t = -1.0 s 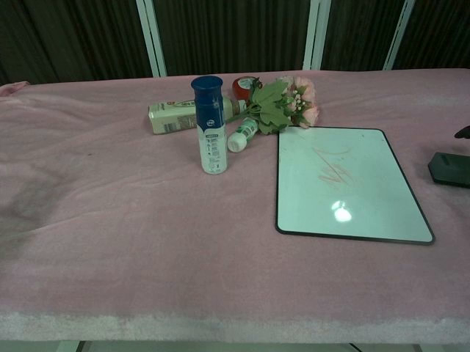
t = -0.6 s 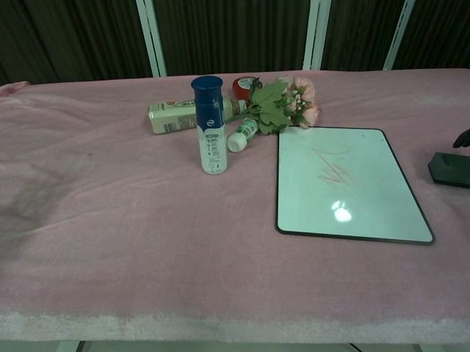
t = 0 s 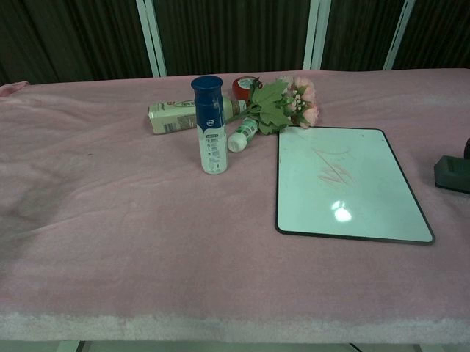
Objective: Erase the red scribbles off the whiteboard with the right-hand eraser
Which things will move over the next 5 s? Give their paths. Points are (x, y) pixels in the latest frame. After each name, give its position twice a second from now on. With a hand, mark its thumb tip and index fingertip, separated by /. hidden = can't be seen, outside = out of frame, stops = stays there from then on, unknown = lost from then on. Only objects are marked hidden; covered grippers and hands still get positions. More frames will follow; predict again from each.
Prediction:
black whiteboard eraser: (467, 177) (469, 166) (405, 125) (357, 158) (340, 171) (340, 158) (346, 142) (350, 146) (362, 160) (406, 162) (469, 166)
right robot hand: (469, 192)/(468, 161) (469, 182)/(469, 148) (394, 135)/(401, 107) (349, 172)/(350, 142) (331, 187)/(330, 153) (330, 173)/(330, 141) (336, 156)/(337, 127) (340, 160)/(340, 130) (352, 176)/(347, 142) (397, 180)/(392, 143) (469, 179)/(460, 146)

